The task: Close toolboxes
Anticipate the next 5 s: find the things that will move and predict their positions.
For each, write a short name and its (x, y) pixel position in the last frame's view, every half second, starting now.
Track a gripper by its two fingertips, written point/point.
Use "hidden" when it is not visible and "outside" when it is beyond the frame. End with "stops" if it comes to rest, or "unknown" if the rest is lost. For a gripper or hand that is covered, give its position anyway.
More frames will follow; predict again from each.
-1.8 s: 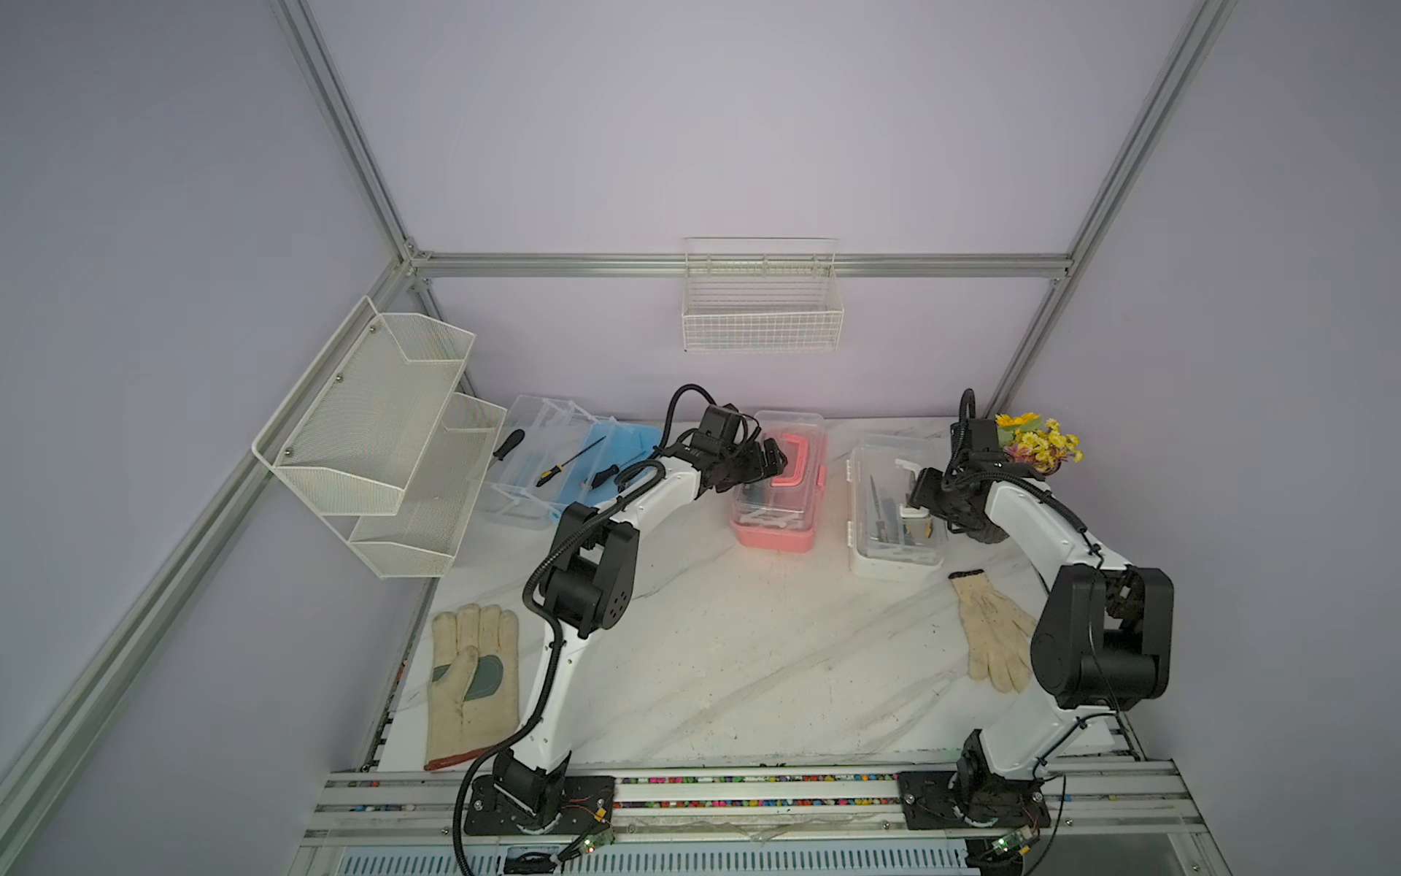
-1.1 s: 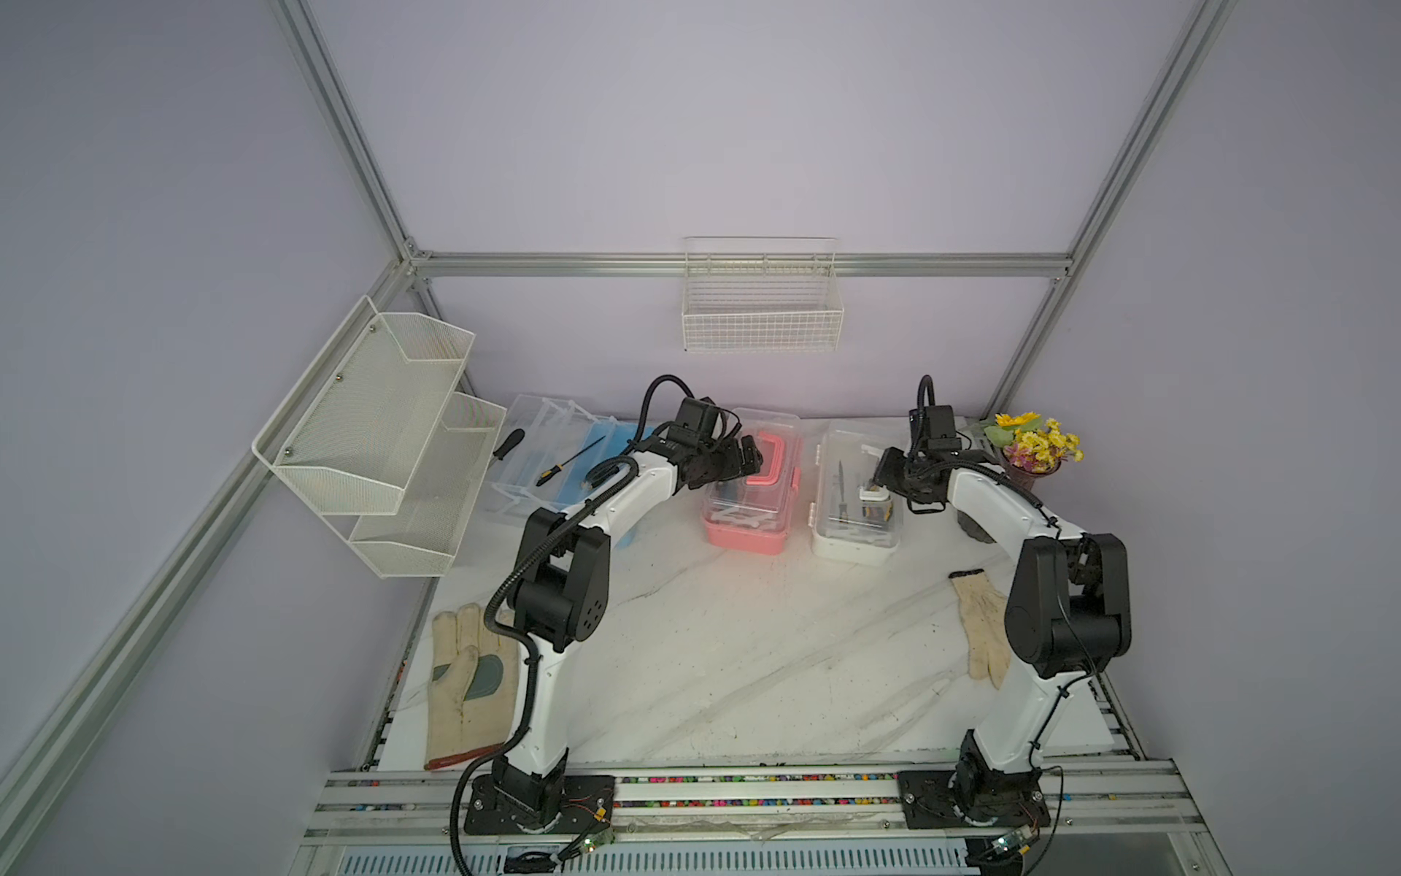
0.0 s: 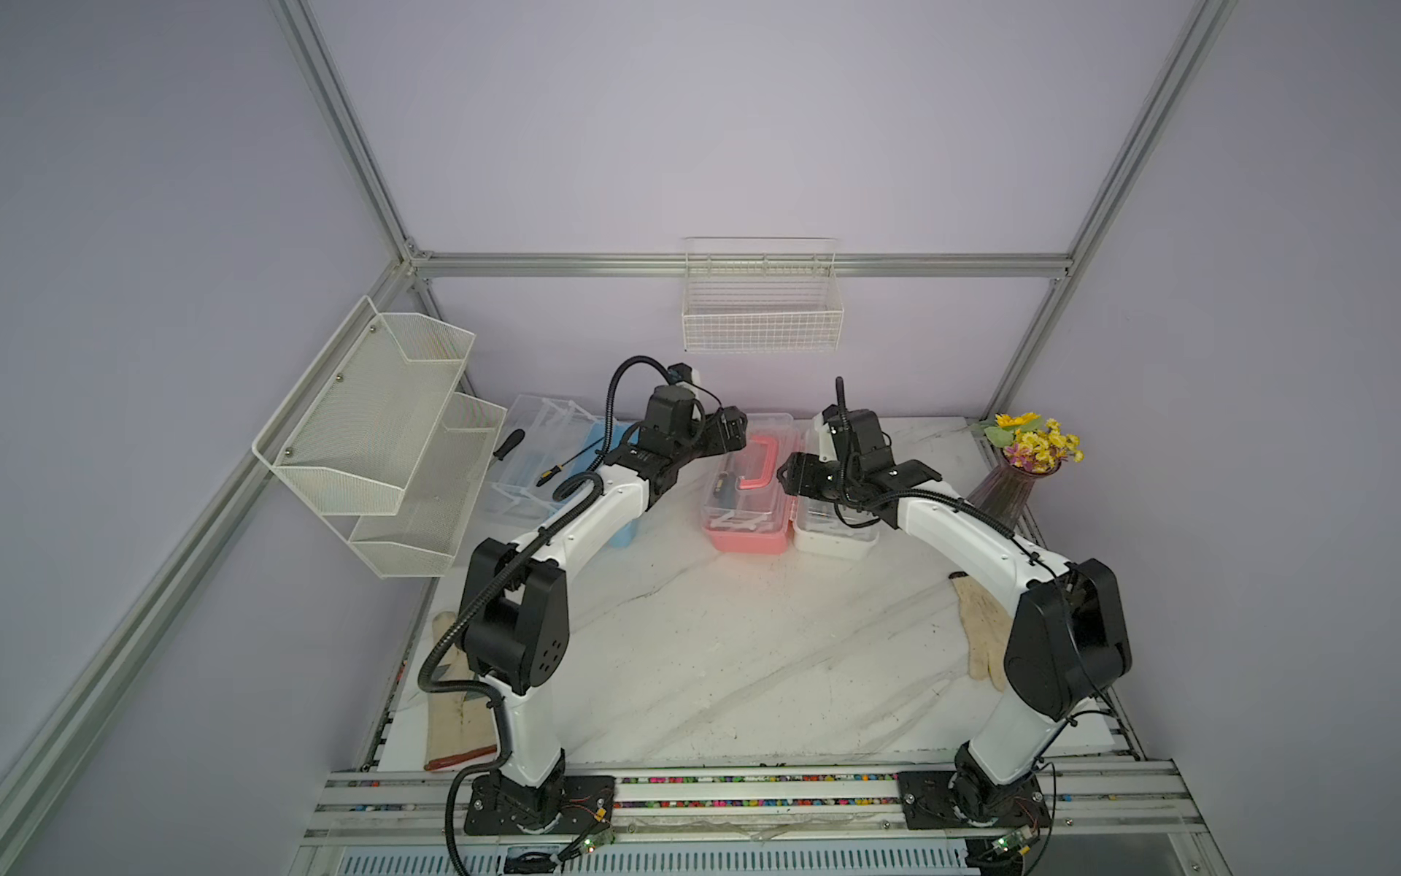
blue toolbox with clear lid: (578, 469) (578, 469) (578, 469) (578, 469) (578, 469) (577, 471) (570, 509) (585, 549) (613, 565) (622, 568) (658, 575)
robot's left gripper: (698, 425)/(744, 416) (602, 444)/(655, 427) (574, 531)/(626, 514) (593, 530)/(631, 523) (603, 505)/(639, 504) (628, 516)/(642, 516) (634, 548)/(642, 547) (661, 595)/(665, 595) (687, 618)/(690, 618) (696, 619)/(699, 620) (729, 630)/(733, 630)
robot's right gripper: (777, 473)/(809, 479) (753, 469)/(782, 475) (759, 465)/(790, 471) (787, 502)/(819, 507) (802, 516)/(833, 523) (811, 521)/(843, 528) (813, 532)/(845, 539) (815, 542)/(846, 549) (774, 544)/(802, 547) (741, 519)/(768, 521) (766, 505)/(795, 509)

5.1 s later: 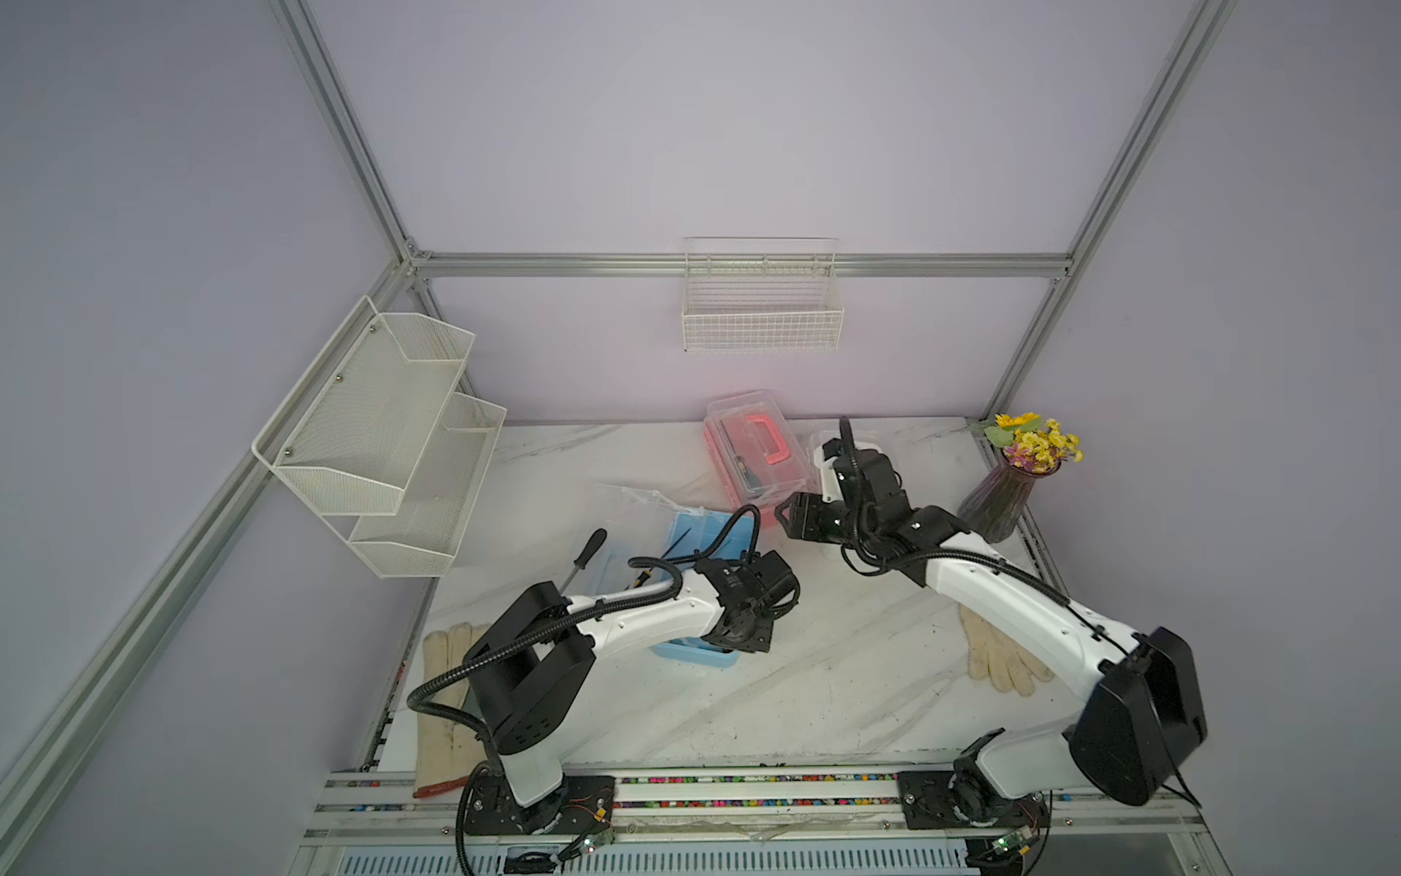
blue toolbox with clear lid: (665, 576) (698, 584) (694, 587) (694, 586) (695, 585) (705, 585) stops
robot's left gripper: (741, 636)/(750, 637) (767, 645)/(824, 659) (693, 545)/(751, 543) (546, 537)/(590, 514) (544, 578)/(581, 554) (574, 609)/(599, 591) (590, 613)/(614, 594) (610, 609)/(621, 600) (619, 604)/(623, 602) (614, 604)/(618, 603) (607, 587)/(610, 586)
robot's right gripper: (775, 511)/(805, 515) (812, 570)/(842, 578) (805, 584)/(836, 593) (758, 603)/(785, 606) (781, 589)/(795, 592) (792, 590)/(804, 592) (794, 592)/(805, 594) (794, 592)/(806, 594) (797, 592)/(807, 594) (795, 597)/(804, 598) (785, 604)/(792, 604)

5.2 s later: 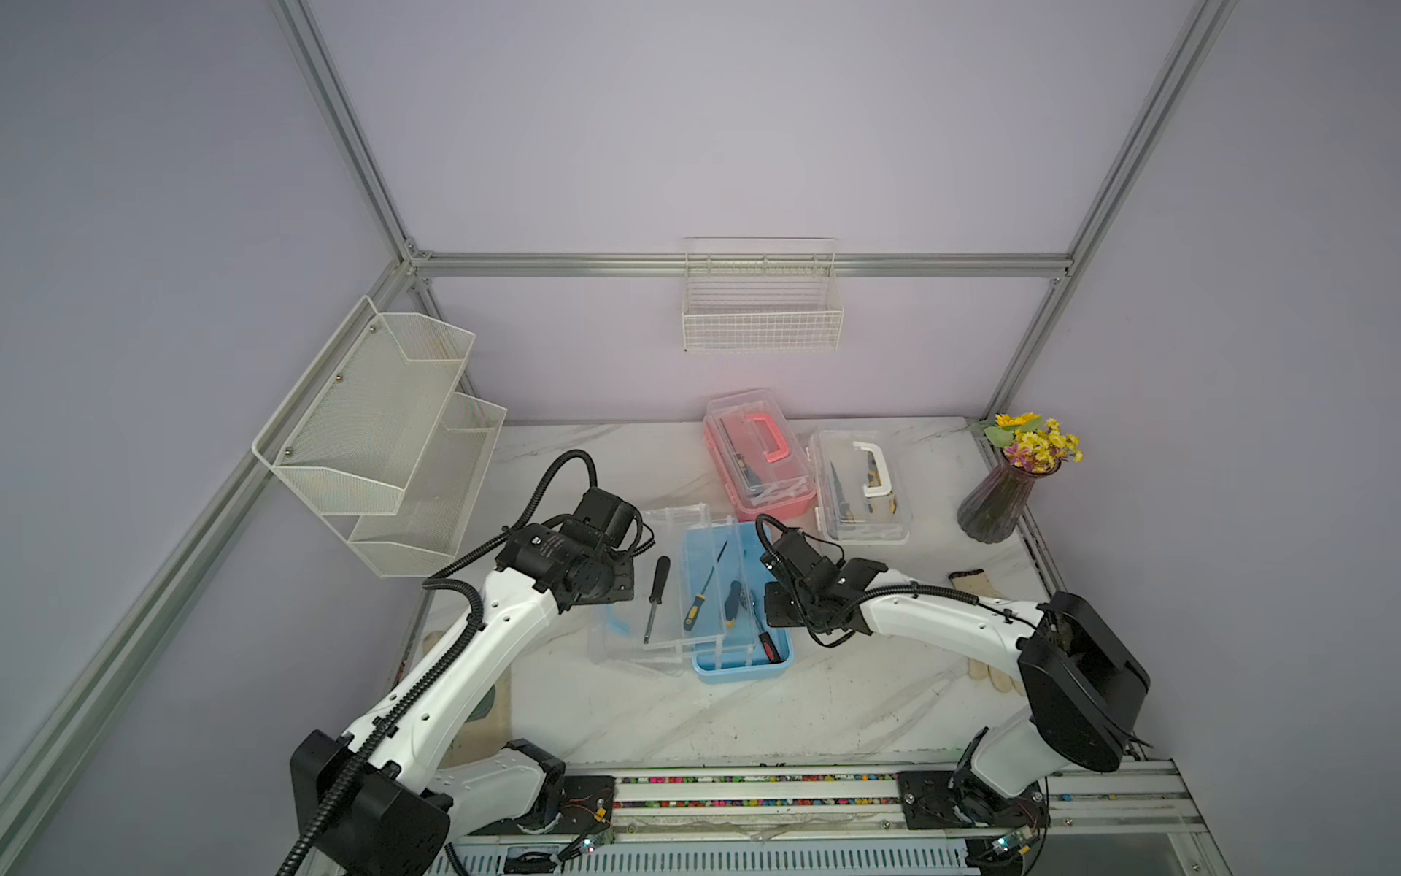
robot's left gripper: (606, 582)/(610, 582) (637, 563)/(641, 563) (710, 553)/(754, 563) (666, 539)/(728, 542) (647, 570)/(704, 567) (658, 569)/(709, 559) (655, 562)/(691, 549) stops
robot's right gripper: (773, 607)/(780, 606) (760, 609)/(767, 609) (741, 611)/(758, 613) (783, 585)/(808, 591) (771, 590)/(802, 598) (763, 592)/(796, 602) (753, 594)/(782, 606) (743, 591)/(768, 608) (752, 582)/(772, 601) (765, 579)/(787, 600) (761, 585)/(784, 606)

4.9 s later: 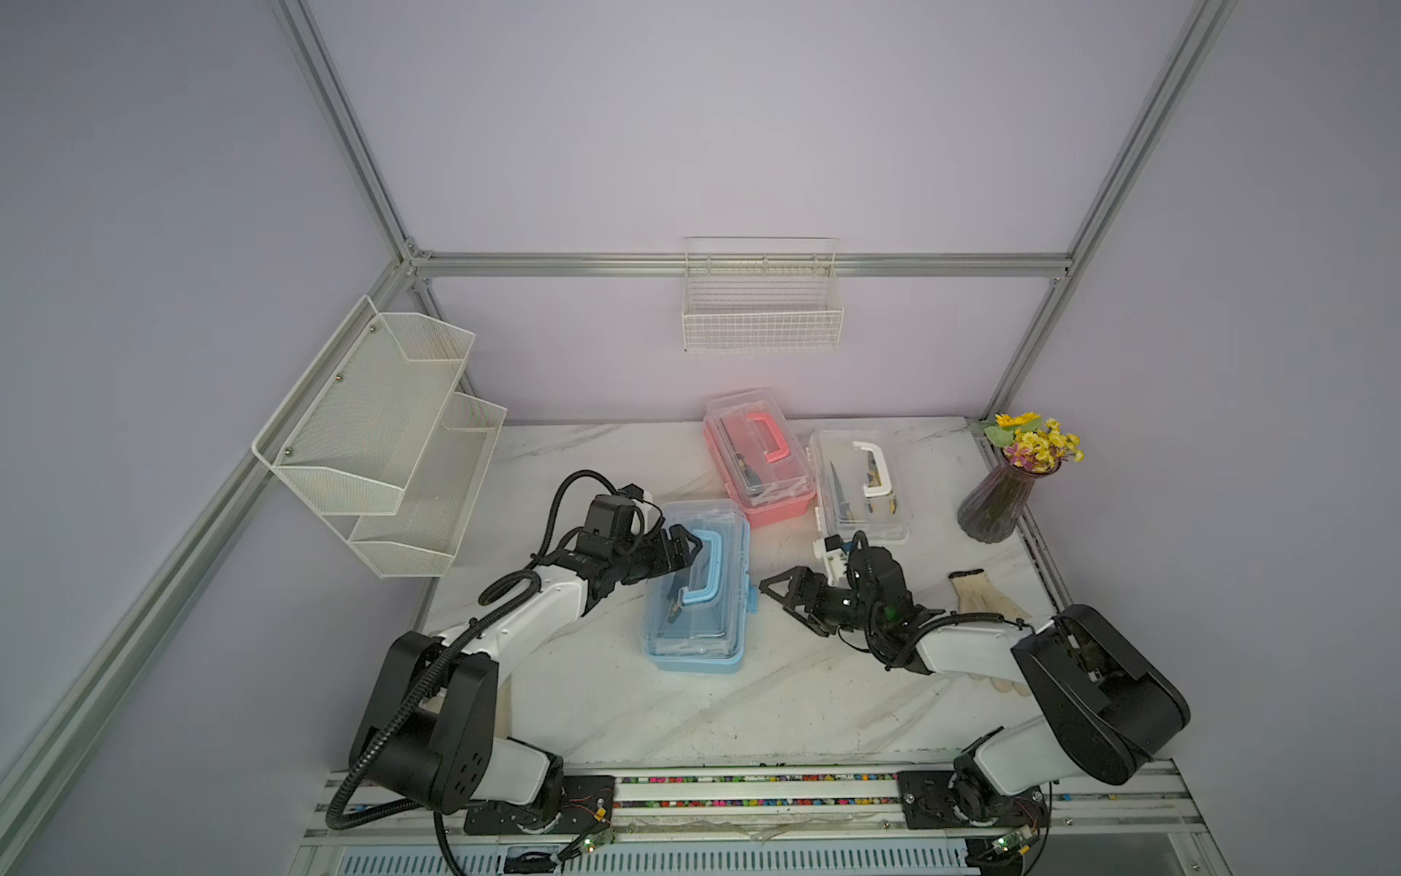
robot's right gripper: (762, 585)/(785, 606) (754, 587)/(772, 608) (745, 583)/(757, 603) (737, 573)/(746, 592) (740, 559)/(752, 574) (739, 565)/(754, 582) (738, 569)/(754, 586) (743, 566)/(757, 581) (750, 576)/(759, 586) stops

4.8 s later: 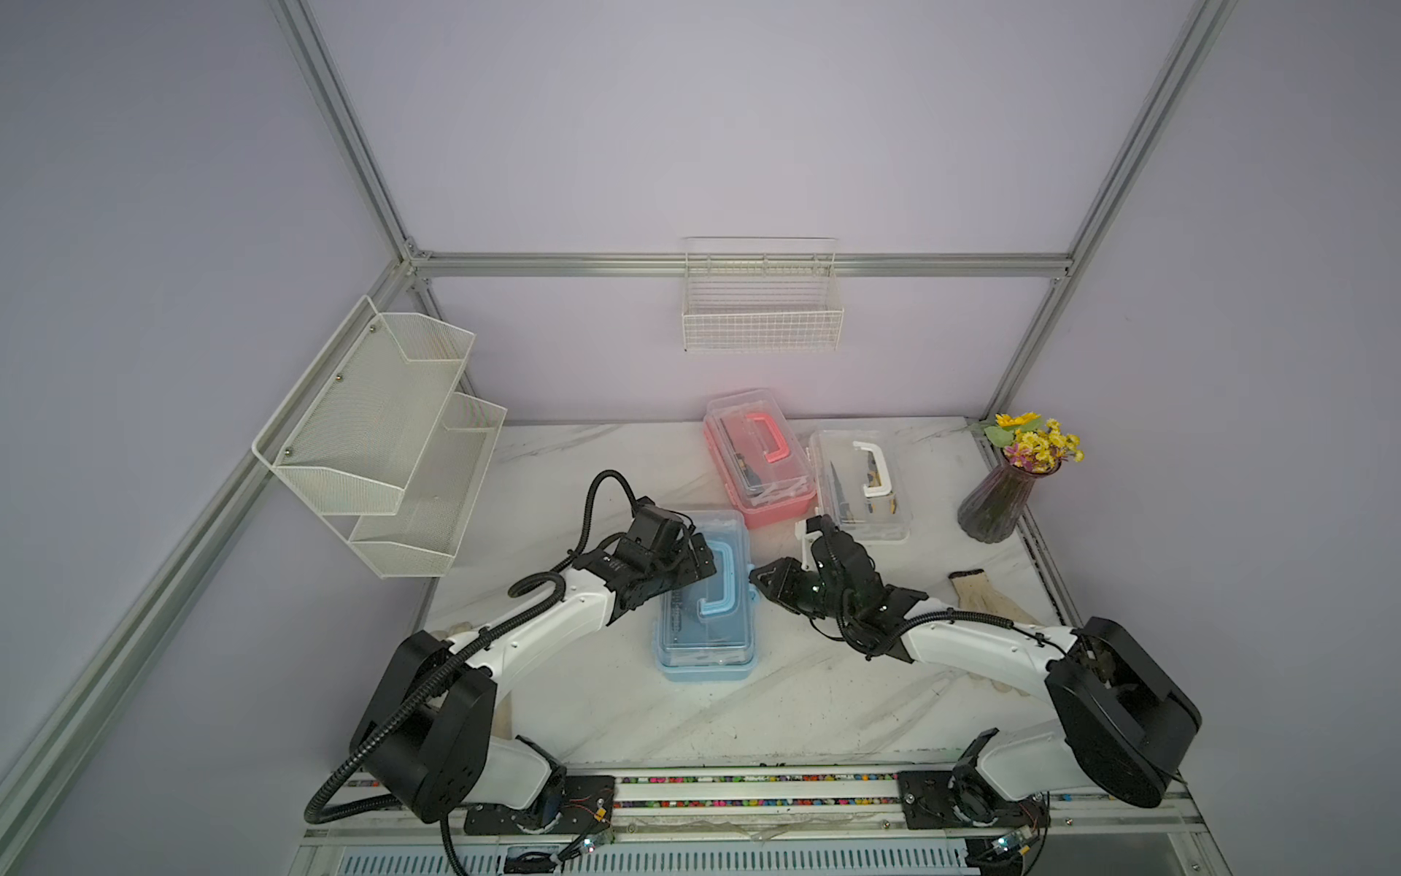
robot's right gripper: (749, 576)/(759, 582) (750, 579)/(759, 583) (748, 592)/(759, 597) (754, 590)/(767, 597) (786, 566)/(800, 583) (774, 572)/(785, 591) (753, 570)/(764, 593) (751, 563)/(761, 585) (754, 559)/(769, 577) (759, 568)/(771, 581) (759, 573)/(770, 583)

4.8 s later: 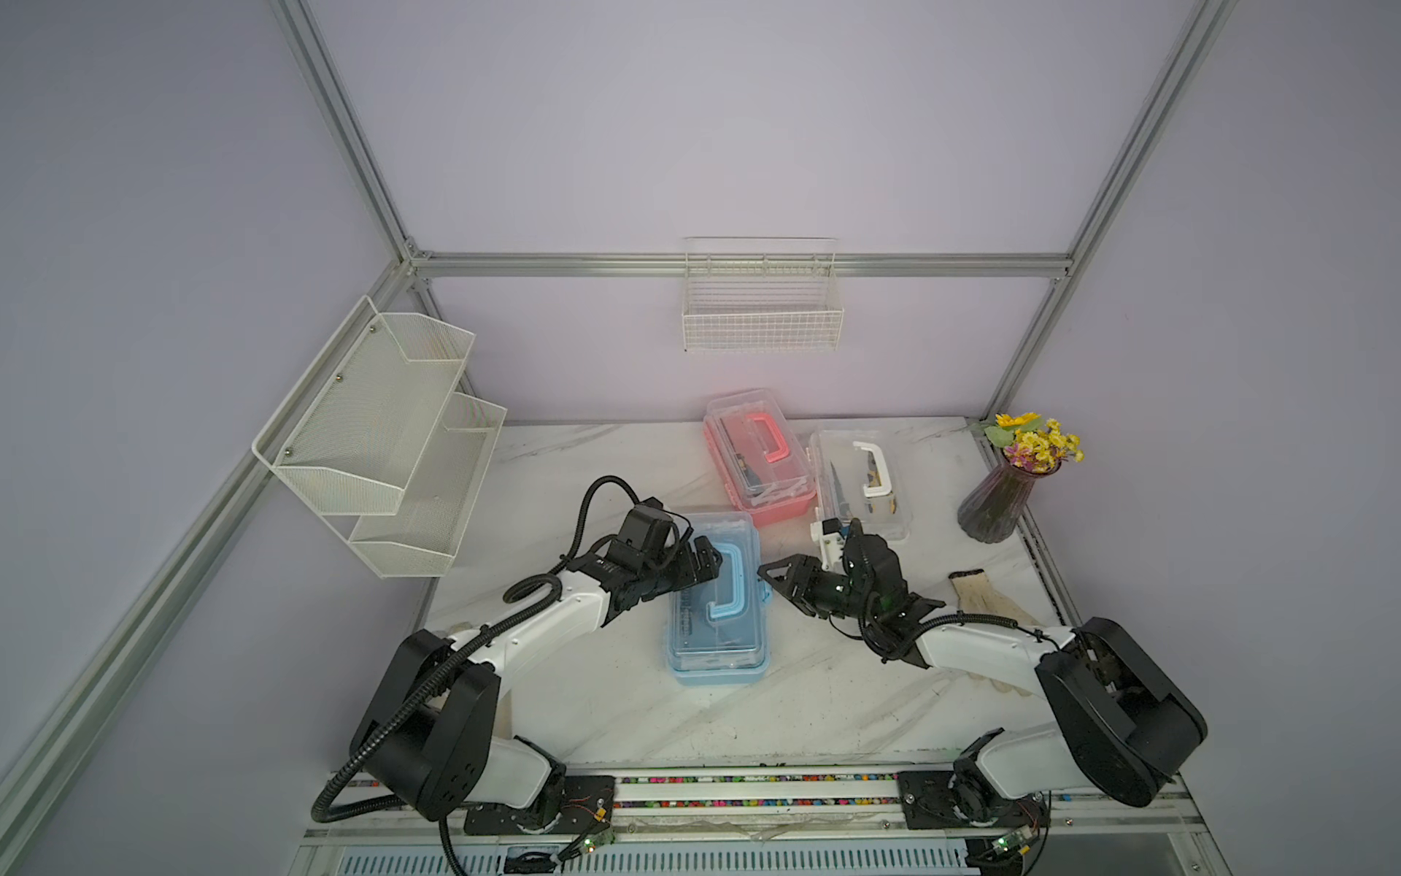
blue toolbox with clear lid: (718, 596) (717, 593) (716, 589) (714, 587) (703, 587) (705, 583) (702, 580) stops
robot's left gripper: (674, 578)/(720, 560) (665, 587)/(713, 569) (667, 587)/(715, 570) (677, 561)/(725, 547) (665, 549)/(717, 547) (662, 558)/(708, 542) (671, 542)/(702, 536) (663, 544)/(709, 535) (644, 547)/(695, 543) (660, 524)/(716, 527) (670, 539)/(724, 542)

